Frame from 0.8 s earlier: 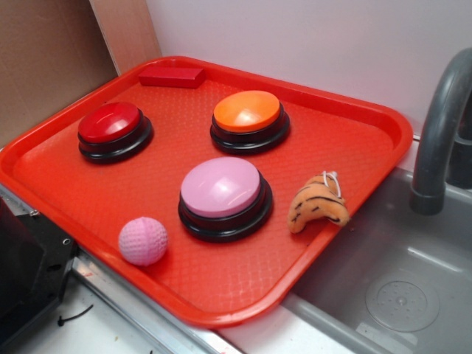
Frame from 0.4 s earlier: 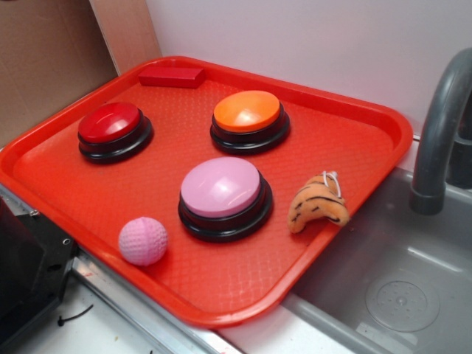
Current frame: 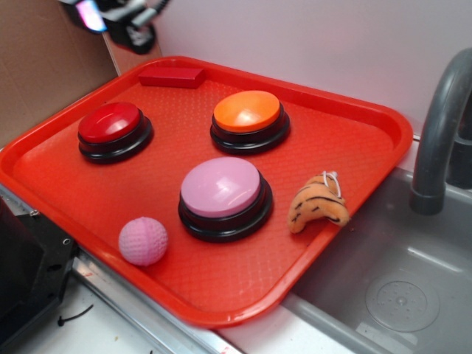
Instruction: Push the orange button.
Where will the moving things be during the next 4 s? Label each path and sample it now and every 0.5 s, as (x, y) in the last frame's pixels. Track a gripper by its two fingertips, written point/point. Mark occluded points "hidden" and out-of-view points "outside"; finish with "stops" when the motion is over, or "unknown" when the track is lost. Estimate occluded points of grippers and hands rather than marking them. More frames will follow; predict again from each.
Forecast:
robot's right gripper: (102, 56)/(139, 71) (193, 90)/(228, 106) (222, 113)/(255, 134) (228, 115)/(260, 136) (220, 106)/(253, 127) (212, 90)/(246, 110) (199, 76)/(233, 96) (183, 67)/(219, 89) (154, 44)/(193, 62)

